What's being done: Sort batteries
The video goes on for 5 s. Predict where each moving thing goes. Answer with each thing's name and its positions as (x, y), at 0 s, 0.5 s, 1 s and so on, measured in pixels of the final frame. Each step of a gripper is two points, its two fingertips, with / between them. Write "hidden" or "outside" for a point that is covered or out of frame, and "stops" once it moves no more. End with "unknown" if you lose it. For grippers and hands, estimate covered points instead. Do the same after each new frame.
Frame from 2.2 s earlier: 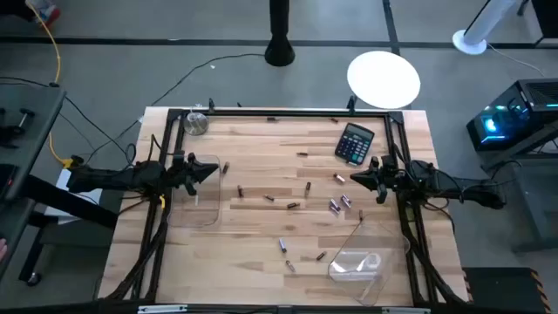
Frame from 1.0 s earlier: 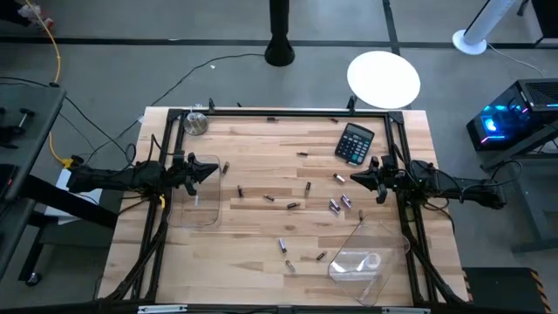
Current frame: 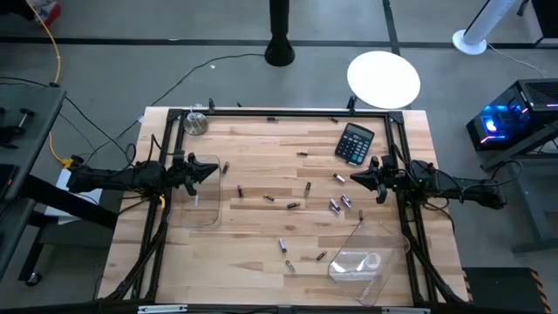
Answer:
silver battery: (339, 178) (339, 178) (339, 178) (339, 178) hidden hidden hidden hidden hidden (364, 255) (366, 249)
robot's right gripper: (350, 177)/(350, 177) (351, 167)/(351, 167) (359, 175)/(359, 175) (344, 182)/(347, 179) (331, 181)/(338, 175) (344, 183)/(344, 182) (349, 213)/(349, 212) (366, 251)/(367, 249) (371, 250)/(375, 244) (385, 219)/(391, 213) (379, 223)/(383, 217)

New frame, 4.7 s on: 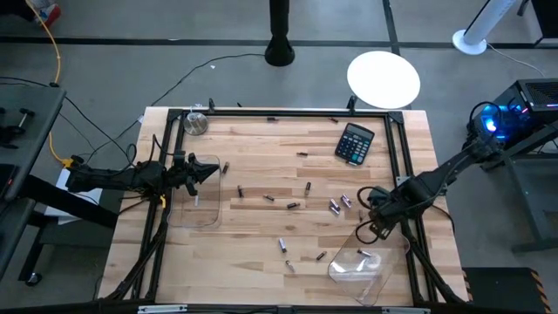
clear plastic container: (368, 263) (364, 259) (346, 242) (307, 163) (287, 133) (290, 154) (303, 176) (319, 173) (316, 175) stops
silver battery: (364, 253) (363, 243) (347, 222) (309, 168) (290, 148) (300, 165) (321, 179) (336, 171) (329, 168) stops
silver battery: (336, 205) (336, 205) (336, 205) (336, 205) (336, 205) (336, 205) (337, 205) (343, 206) (352, 205) (357, 205) (357, 205)
slim silver battery: (333, 209) (333, 209) (333, 209) (333, 209) (333, 209) (333, 209) (334, 210) (342, 214) (349, 214) stops
silver battery: (345, 202) (345, 202) (345, 202) (345, 202) (345, 202) (345, 202) (345, 202) (347, 202) (356, 199) (364, 197) (370, 195)
slim silver battery: (348, 200) (348, 200) (348, 200) (348, 200) (348, 200) (348, 200) (348, 200) (350, 199) (359, 196) (368, 192) (376, 189)
black battery: (308, 188) (308, 188) (308, 188) (308, 188) (308, 188) (308, 189) (314, 194) (333, 210) (343, 213) stops
black battery: (302, 154) (302, 154) (302, 154) (302, 154) (302, 154) (308, 173) (319, 191) (337, 200) (344, 200) stops
black battery: (293, 206) (293, 206) (293, 206) (293, 206) (293, 206) (293, 206) (296, 210) (310, 231) (320, 248) stops
robot's right gripper: (381, 224)/(386, 218) (373, 228)/(378, 223) (361, 207)/(361, 207) (328, 124)/(328, 124) (313, 118)/(313, 118) (321, 137)/(321, 137) (320, 149)/(320, 149) (315, 143)/(315, 143) (303, 147)/(303, 147) (299, 140)/(301, 132) (336, 171)/(339, 165)

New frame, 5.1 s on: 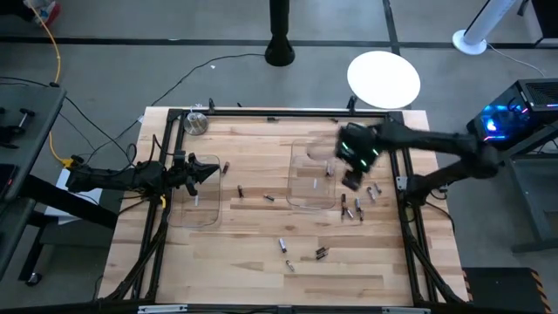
silver battery: (357, 205) (357, 205) hidden hidden hidden (317, 192) stops
robot's right gripper: (349, 184)/(352, 178) (357, 200)/(365, 198) (354, 206)/(361, 204) (360, 191)/(361, 190) (322, 181)/(324, 180) (345, 204)/(353, 197) (352, 214)/(360, 209) (350, 214)/(357, 208) (353, 214)/(358, 210) (357, 201)/(357, 201) (321, 198)/(324, 195)

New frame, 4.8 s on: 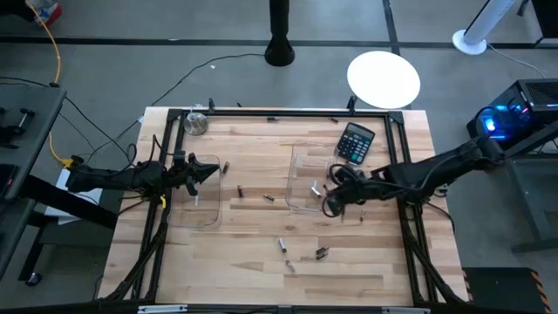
slim gray battery: (362, 215) hidden hidden hidden hidden (320, 186) (322, 184) stops
robot's right gripper: (327, 194)/(327, 194) (336, 200)/(342, 194) (365, 220)/(372, 219) (364, 215)/(369, 215) (341, 176)/(342, 176) (339, 178)/(346, 174) (370, 191)/(380, 188) (375, 193)/(384, 189) (355, 185)/(356, 184) (322, 151)/(322, 150) (326, 174)/(333, 168)

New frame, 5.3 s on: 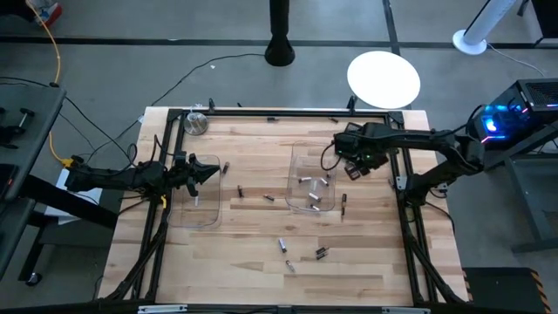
clear plastic container: (312, 177) (314, 175) (324, 169) (324, 168) (310, 174) (310, 174) (309, 174) (307, 174) stops
silver battery: (329, 174) (330, 173) (330, 173) (322, 171) (303, 164) (296, 164) stops
silver battery: (315, 197) (311, 201) (323, 194) (325, 186) (305, 190) (299, 193) stops
slim silver battery: (315, 208) (312, 206) (322, 200) (326, 188) (304, 188) (297, 199) stops
silver battery: (304, 179) (306, 168) (311, 160) (314, 160) (297, 161) (294, 162) (292, 163) (289, 163) stops
slim silver battery: (391, 183) (391, 183) (391, 183) (391, 183) (391, 183) (391, 183) (387, 189) (378, 203) (369, 217) (364, 226) hidden
slim gray battery: (324, 181) (326, 181) (329, 178) (324, 179) (305, 186) (295, 195) stops
robot's right gripper: (369, 171)/(376, 167) (390, 180)/(390, 180) (392, 176)/(392, 176) (375, 167)/(375, 167) (387, 167)/(387, 167) (392, 176)/(392, 176) (394, 184)/(394, 184) (377, 183)/(377, 183) (365, 178)/(365, 178) (355, 236)/(355, 236) (353, 243)/(359, 236)

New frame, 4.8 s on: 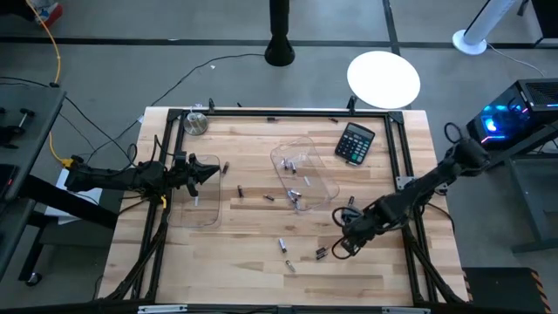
robot's right gripper: (354, 242)/(357, 239) (351, 242)/(359, 235) (357, 236)/(357, 236) (362, 226)/(362, 226) (310, 188)/(311, 187) (302, 190)/(307, 182) (277, 254)/(284, 246) (273, 249)/(283, 245) (280, 247)/(287, 243) (283, 225)/(284, 225) (290, 176)/(293, 175)

